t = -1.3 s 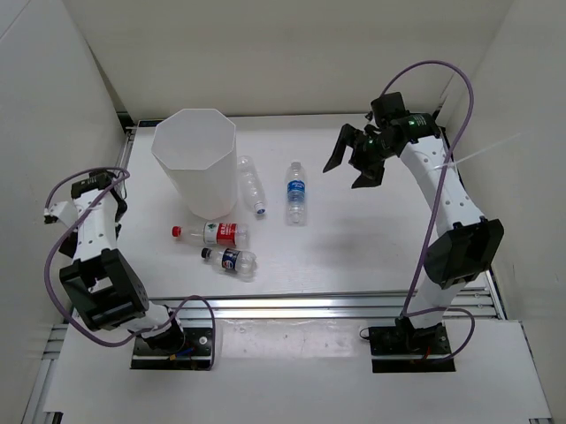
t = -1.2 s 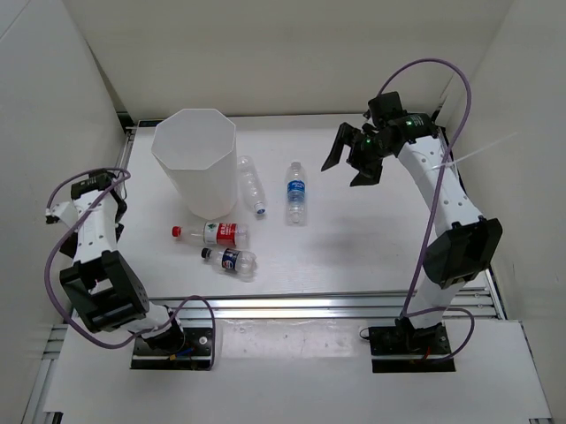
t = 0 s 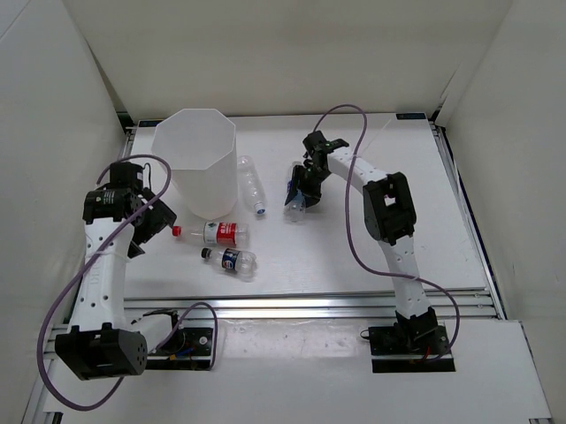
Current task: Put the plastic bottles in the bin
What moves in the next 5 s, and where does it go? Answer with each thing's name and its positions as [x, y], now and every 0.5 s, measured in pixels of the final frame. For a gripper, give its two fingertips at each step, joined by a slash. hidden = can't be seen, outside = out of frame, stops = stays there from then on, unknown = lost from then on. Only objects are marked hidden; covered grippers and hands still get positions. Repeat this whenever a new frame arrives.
blue-label water bottle: [296, 193] [288, 116] [232, 80] [219, 103] [217, 135] [214, 167] [214, 170] [214, 170] [214, 170] [213, 166] [206, 162]
clear unlabelled bottle: [252, 185] [252, 185] [252, 185] [252, 185] [252, 185] [252, 185] [251, 185] [286, 157] [219, 109] hidden hidden
robot's left gripper: [143, 250]/[169, 227] [149, 246]/[176, 222] [161, 255]/[186, 232] [163, 256]/[188, 233] [166, 262]/[190, 238] [169, 269]/[193, 245] [170, 271]/[194, 247] [172, 269]/[194, 246] [179, 278]/[200, 255] [181, 271]/[203, 247] [201, 269]/[216, 243]
robot's right gripper: [287, 205]/[300, 210] [282, 155]/[295, 161] [210, 100]/[221, 100] [227, 89]/[256, 84] [277, 151]/[296, 158] [261, 180]/[278, 189] [251, 196]/[260, 202] [288, 179]/[295, 183] [208, 105]/[215, 103] [213, 111]/[238, 103] [264, 86]/[292, 78]

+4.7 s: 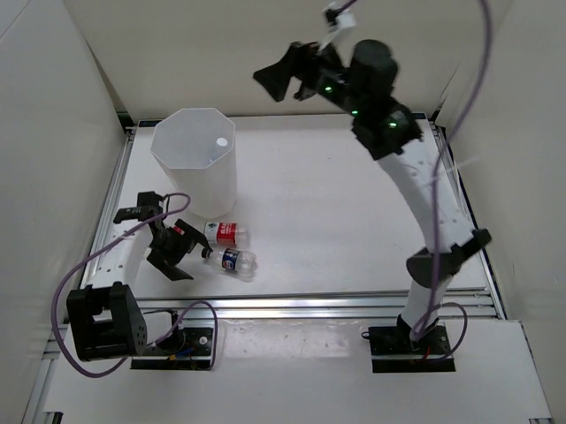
dark-label bottle with black cap: [230, 260] [230, 260] [236, 261] [206, 216] [175, 128] [189, 162] [192, 165] stops
red-label bottle with red cap: [212, 233] [212, 233] [212, 233] [216, 236] [217, 231] [216, 234] [216, 235] [217, 232] [214, 230] [199, 197] [184, 165]
robot's left gripper: [192, 277]/[210, 251] [207, 268]/[222, 242] [224, 266]/[234, 252] [195, 226]/[206, 210] [156, 131]/[169, 114] [146, 201]/[167, 173] [192, 258]/[200, 229] [191, 247]/[198, 219] [200, 244]/[206, 223] [195, 249]/[202, 233] [139, 107]/[150, 91]
robot's right gripper: [253, 75]/[281, 68] [264, 108]/[291, 102] [287, 115]/[315, 110] [298, 129]/[325, 126] [299, 129]/[325, 127] [311, 134]/[338, 132] [310, 145]/[337, 143] [313, 147]/[339, 144] [318, 155]/[345, 152] [321, 150]/[349, 147] [315, 156]/[341, 154]

